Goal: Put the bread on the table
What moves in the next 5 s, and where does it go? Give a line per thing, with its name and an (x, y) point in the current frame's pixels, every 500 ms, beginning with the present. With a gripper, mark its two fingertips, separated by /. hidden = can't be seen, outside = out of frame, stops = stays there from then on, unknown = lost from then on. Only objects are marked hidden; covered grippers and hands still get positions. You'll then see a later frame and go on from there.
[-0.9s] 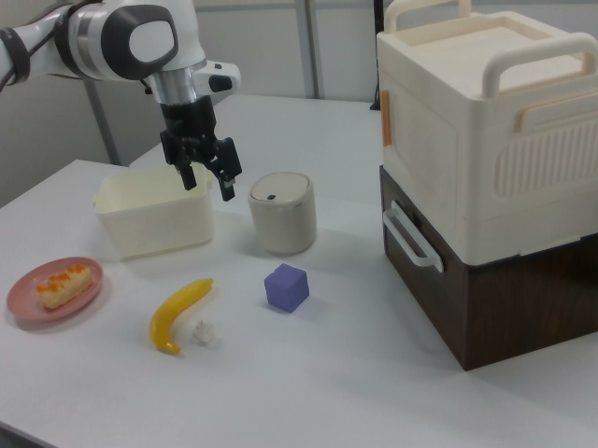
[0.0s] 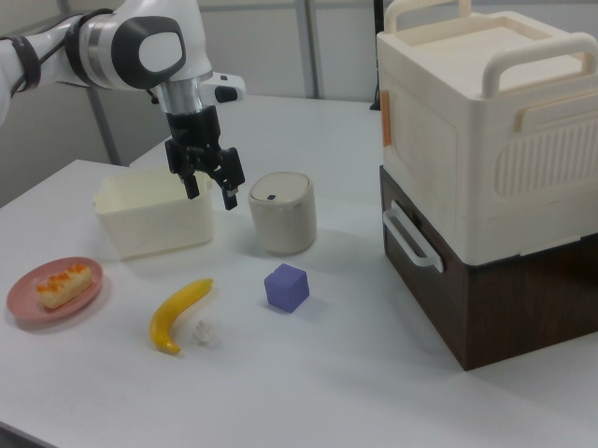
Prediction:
bread with orange topping: (64, 286) (64, 286) (64, 286) (64, 286) (64, 286) (63, 287) (65, 287) (73, 286) (81, 285) stops
gripper: (231, 206)/(196, 197) (229, 206)/(194, 197) (220, 217)/(185, 206) (171, 224)/(135, 216) (96, 235)/(66, 227) (66, 268)/(39, 259) (71, 285)/(48, 279) (70, 279)/(68, 278) (117, 248)/(113, 248) (140, 252)/(116, 249) (98, 270)/(67, 264)

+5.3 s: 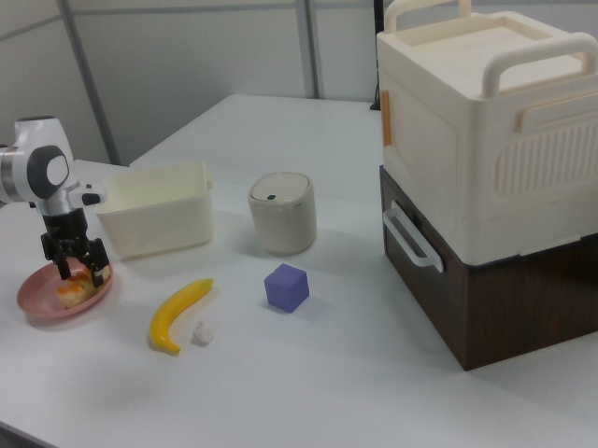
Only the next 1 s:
bread with orange topping: (83, 286) (115, 286) (146, 286)
gripper: (98, 284)/(69, 278) (91, 284)/(80, 282) (144, 260)/(125, 257)

